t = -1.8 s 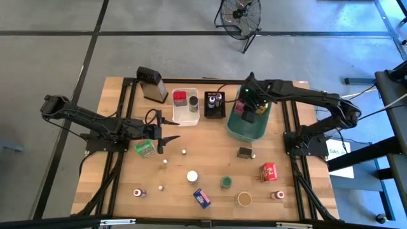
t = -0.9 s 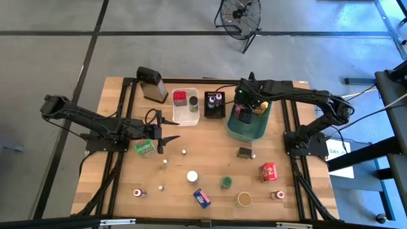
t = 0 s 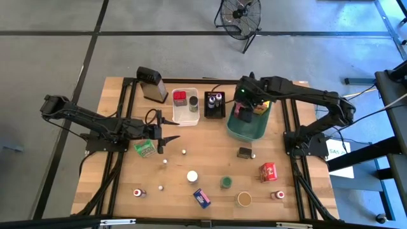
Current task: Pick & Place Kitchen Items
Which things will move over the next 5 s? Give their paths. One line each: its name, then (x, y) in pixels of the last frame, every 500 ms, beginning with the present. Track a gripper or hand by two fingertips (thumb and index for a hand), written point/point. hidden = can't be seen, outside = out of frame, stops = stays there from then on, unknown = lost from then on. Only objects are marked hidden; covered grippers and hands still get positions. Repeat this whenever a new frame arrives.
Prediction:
robot's right gripper: (239, 111)/(242, 100) (234, 139)/(231, 126) (259, 177)/(262, 165) (271, 186)/(280, 178) (276, 198)/(286, 189) (279, 201)/(288, 192) (277, 200)/(286, 191) (275, 200)/(283, 191) (273, 199)/(280, 191) stops

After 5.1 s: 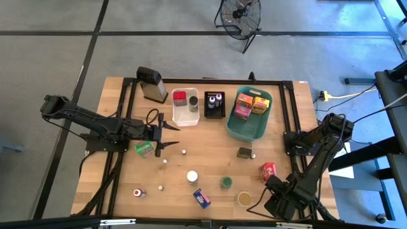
robot's left gripper: (181, 131)/(180, 142) (181, 131)/(180, 142) (181, 131)/(180, 142) (180, 131)/(180, 142) (180, 116)/(182, 126) (178, 108)/(180, 118) (177, 105)/(180, 115) stops
robot's right gripper: (276, 199)/(280, 194) (267, 209)/(269, 202) (235, 167)/(234, 159) (226, 121)/(225, 114) (224, 109)/(222, 104) (221, 107)/(219, 101) (222, 105)/(220, 100) (223, 105)/(221, 100) (223, 108)/(222, 103) (223, 108)/(221, 102) (226, 105)/(224, 97)

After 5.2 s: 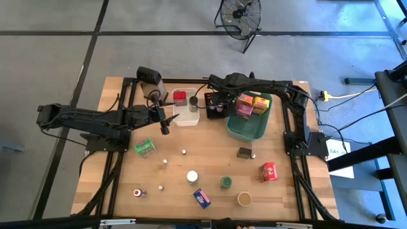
robot's left gripper: (176, 104)/(179, 114) (174, 104)/(177, 114) (168, 113)/(170, 124) (162, 131)/(161, 143) (144, 158)/(143, 168) (137, 161)/(137, 172) (132, 169)/(131, 182) (132, 181)/(132, 194) (132, 185)/(133, 198) (137, 184)/(138, 197) (138, 185)/(139, 198)
robot's right gripper: (226, 106)/(224, 98) (226, 110)/(224, 102) (224, 114)/(223, 105) (219, 135)/(218, 126) (202, 156)/(200, 147) (197, 172)/(195, 161) (193, 182)/(190, 171) (195, 189)/(192, 178) (195, 191)/(192, 180) stops

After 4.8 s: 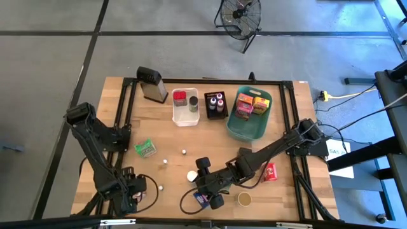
small pink bottle: (139, 193) (139, 193) (139, 193) (139, 193) hidden hidden hidden hidden hidden (207, 79) (205, 78)
human hand on the left: outside outside outside outside outside outside outside outside outside (181, 226)/(183, 218) (167, 224)/(172, 214)
robot's left gripper: (135, 187)/(136, 200) (139, 185)/(140, 198) (138, 185)/(140, 198) (137, 183)/(139, 196) (139, 185)/(140, 196) (139, 187)/(140, 194) (146, 169)/(146, 175) (179, 125)/(178, 132) (199, 82)/(200, 89) (209, 78)/(209, 84) (205, 76)/(205, 81)
robot's right gripper: (196, 192)/(193, 182) (196, 193)/(193, 182) (197, 195)/(193, 184) (197, 196)/(194, 185) (198, 196)/(194, 186) (198, 197)/(195, 186) (197, 197)/(194, 186) (201, 197)/(200, 187) (209, 174)/(214, 166) (218, 164)/(225, 156) (234, 155)/(242, 145)

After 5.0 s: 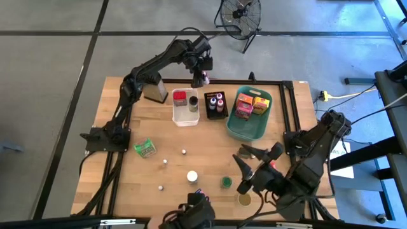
small pink bottle: (205, 78) (208, 87) (209, 90) (209, 92) (210, 94) (210, 95) (211, 96) stops
human hand on the left: (167, 224)/(172, 214) (176, 225)/(179, 217) (179, 226)/(182, 219) (180, 226)/(183, 219) (181, 226)/(184, 219) (182, 226)/(185, 219) (183, 226)/(186, 219) (184, 226)/(188, 219) (184, 226)/(189, 218) (184, 226)/(189, 218) outside
robot's left gripper: (205, 76)/(205, 81) (209, 86)/(209, 91) (210, 87)/(209, 92) (209, 90)/(209, 95) (211, 93)/(210, 97) (210, 93)/(209, 98) (211, 94)/(210, 99) (211, 96)/(210, 100) (211, 96)/(210, 100) (211, 95)/(210, 101) (214, 89)/(213, 97)
robot's right gripper: (234, 155)/(242, 145) (242, 150)/(250, 140) (246, 152)/(253, 141) (244, 155)/(251, 143) (244, 156)/(250, 145) (243, 158)/(249, 146) stops

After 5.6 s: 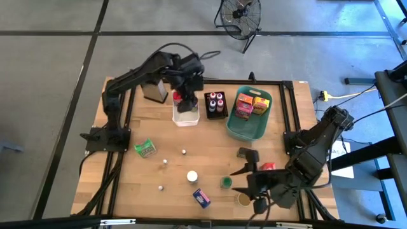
robot's left gripper: (194, 99)/(194, 108) (177, 126)/(176, 136) (153, 148)/(151, 158) (155, 154)/(153, 164) stops
robot's right gripper: (233, 188)/(231, 175) (222, 207)/(219, 193) (216, 208)/(214, 196) (202, 206)/(201, 195) (200, 207)/(199, 195) (199, 207)/(198, 190) (197, 204)/(199, 188) (197, 201)/(201, 186) (199, 202)/(202, 188) (199, 205)/(202, 192) (200, 205)/(203, 191)

